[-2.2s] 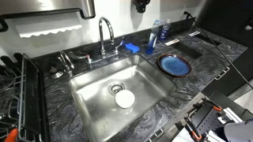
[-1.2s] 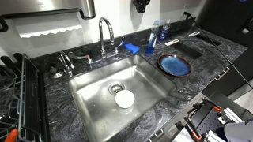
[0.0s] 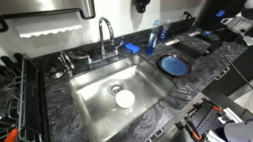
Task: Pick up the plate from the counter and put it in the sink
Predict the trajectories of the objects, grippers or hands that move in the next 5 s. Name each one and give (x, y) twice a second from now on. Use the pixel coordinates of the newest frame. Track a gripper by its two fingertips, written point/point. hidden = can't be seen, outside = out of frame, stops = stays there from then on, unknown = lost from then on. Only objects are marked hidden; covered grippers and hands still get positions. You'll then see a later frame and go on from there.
blue plate with brown rim: (175, 65) (175, 65) (175, 65) (175, 65) (174, 65) (172, 65) (170, 65) (162, 68) (157, 77) (151, 84) (149, 86)
gripper: (207, 54)/(204, 56) (204, 58)/(200, 59) (199, 61)/(195, 62) (194, 64)/(188, 64) (191, 66)/(185, 65) (185, 66)/(183, 65) (184, 64)/(183, 64) (177, 65)/(176, 64) (172, 73)/(171, 72) (165, 76)/(165, 76) (164, 77)/(164, 77)

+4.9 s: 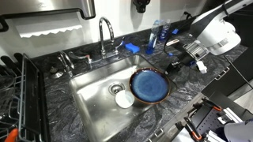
blue plate with brown rim: (150, 86) (148, 87) (135, 86) (121, 85) (112, 88) (106, 92) (102, 98) (99, 103) stops
gripper: (164, 77)/(164, 77) (163, 79)/(163, 79) (153, 80)/(153, 79) (138, 79)/(138, 79) (129, 80)/(128, 80) (121, 81)/(121, 81) (115, 85)/(115, 85) (114, 89)/(114, 89) (114, 89)/(113, 90) (113, 88)/(111, 88) (113, 85)/(106, 87)

